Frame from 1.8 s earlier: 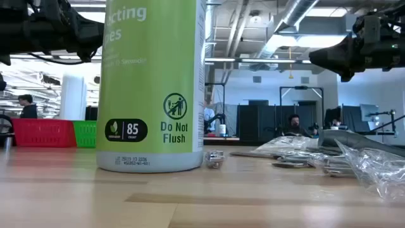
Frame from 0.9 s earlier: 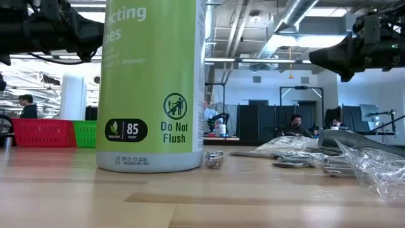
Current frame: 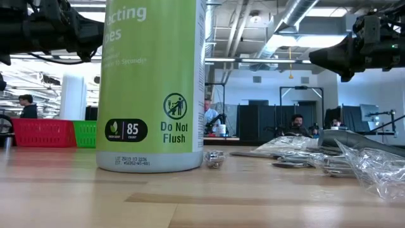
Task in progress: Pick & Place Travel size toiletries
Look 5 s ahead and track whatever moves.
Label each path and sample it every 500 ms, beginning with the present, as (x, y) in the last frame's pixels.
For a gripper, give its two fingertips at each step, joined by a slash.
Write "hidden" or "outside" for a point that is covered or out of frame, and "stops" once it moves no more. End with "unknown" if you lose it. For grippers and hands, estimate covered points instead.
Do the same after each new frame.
gray toiletry tube: (361, 143) (361, 143) (361, 143) (361, 143) (361, 143) (361, 143) (361, 143) (361, 143) (361, 143) (352, 133) (314, 93)
robot's left gripper: (120, 35)/(119, 31) (121, 31)/(119, 26) (145, 71)/(145, 67) (154, 69)/(154, 65) (169, 67)/(170, 64) (172, 65)/(173, 62) stops
robot's right gripper: (309, 56)/(309, 60) (309, 56)/(309, 60) (309, 56)/(309, 59) (312, 37)/(311, 41) (309, 43)/(309, 47) (330, 80)/(326, 85) (347, 119)/(337, 119) (355, 159)/(343, 151) (352, 161)/(342, 154) (348, 157)/(338, 151) (303, 89)/(300, 91)

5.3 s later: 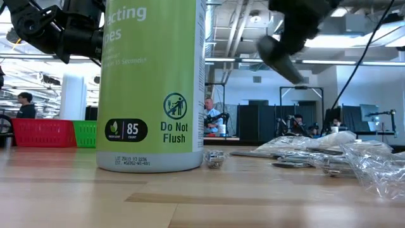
gray toiletry tube: (280, 59) (234, 42) (205, 38) hidden hidden hidden hidden hidden hidden hidden hidden
robot's left gripper: (173, 62)/(174, 59) (174, 54)/(175, 50) (173, 54)/(175, 50) (172, 56)/(175, 47) (171, 57)/(176, 46) (177, 48)/(182, 36) (180, 45)/(186, 33) (183, 50)/(188, 40) (184, 53)/(188, 48) (184, 54)/(188, 49) (185, 54)/(187, 52)
robot's right gripper: (266, 60)/(266, 64) (222, 40)/(227, 45) (198, 28)/(204, 35) (173, 29)/(181, 35) (169, 18)/(176, 27) (169, 15)/(176, 25) (169, 20)/(176, 29) (161, 27)/(168, 36) (160, 31)/(167, 39) stops

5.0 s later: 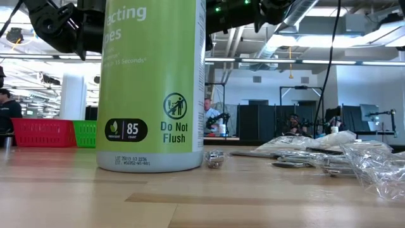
robot's left gripper: (185, 54)/(187, 52) (183, 58)/(185, 55) (182, 51)/(183, 50) (178, 34)/(178, 33) (179, 40)/(179, 40) (178, 40)/(178, 40) (177, 50)/(178, 49) (176, 50)/(180, 43) (182, 47)/(186, 36) (191, 49)/(194, 42) (191, 50)/(194, 44)
robot's right gripper: (161, 30)/(169, 40) (161, 33)/(170, 42) (168, 23)/(176, 32) (173, 28)/(181, 35) (174, 28)/(179, 34) (174, 29)/(179, 35) (180, 24)/(184, 29) (178, 22)/(182, 27) (171, 20)/(176, 25) (168, 23)/(172, 28) (167, 23)/(173, 30)

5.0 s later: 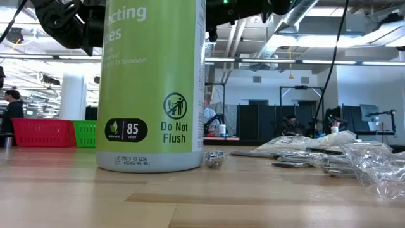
robot's left gripper: (191, 50)/(194, 44) (171, 55)/(175, 49) (133, 71)/(141, 70) (111, 89)/(121, 90) (95, 113)/(105, 114) (90, 118)/(101, 119) (89, 117)/(101, 119) (89, 117)/(101, 118) (89, 113)/(102, 114) (88, 108)/(102, 110) (91, 107)/(105, 108)
robot's right gripper: (167, 23)/(173, 30) (171, 30)/(177, 36) (172, 31)/(177, 36) (172, 32)/(177, 36) (172, 32)/(177, 37) (172, 32)/(177, 37) (171, 32)/(176, 36) (172, 33)/(176, 37) (172, 34)/(176, 38) (172, 34)/(176, 38) (178, 43)/(182, 46)

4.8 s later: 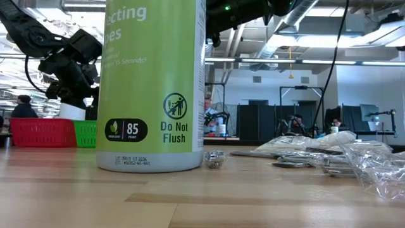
white plastic-wrapped packet: (287, 146) (287, 146) (287, 146) (287, 146) (287, 146) (287, 146) (287, 146) (286, 145) (286, 144) (288, 143) (277, 119)
robot's left gripper: (88, 108)/(102, 109) (113, 102)/(122, 99) (140, 75)/(142, 67) (155, 75)/(157, 66) (164, 71)/(166, 61) (166, 68)/(168, 58) stops
robot's right gripper: (172, 35)/(176, 39) (195, 62)/(198, 66) (236, 78)/(238, 79) (282, 108)/(285, 105) (295, 119)/(300, 117) (297, 121)/(299, 122) (297, 139)/(299, 139) (297, 134)/(300, 134) (298, 140)/(304, 139) (304, 153)/(306, 152) (289, 112)/(289, 113)

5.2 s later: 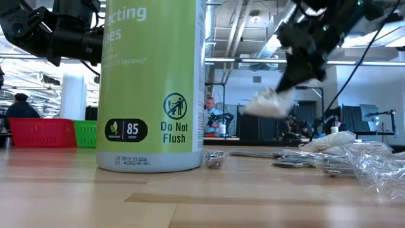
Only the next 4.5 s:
white plastic-wrapped packet: (269, 104) (234, 71) (204, 42) hidden hidden hidden hidden hidden hidden hidden
robot's left gripper: (167, 66)/(169, 56) (168, 48)/(169, 36) (169, 39)/(171, 27) (169, 39)/(171, 29) (170, 35)/(170, 33) (168, 48)/(169, 47) (157, 68)/(157, 67) (137, 94)/(138, 94) (138, 110)/(139, 110) (132, 116)/(133, 116)
robot's right gripper: (276, 91)/(276, 91) (240, 38)/(240, 38) (206, 30)/(206, 30) (184, 30)/(184, 30) (184, 31)/(184, 31) (188, 41)/(189, 42) (196, 57)/(198, 57) stops

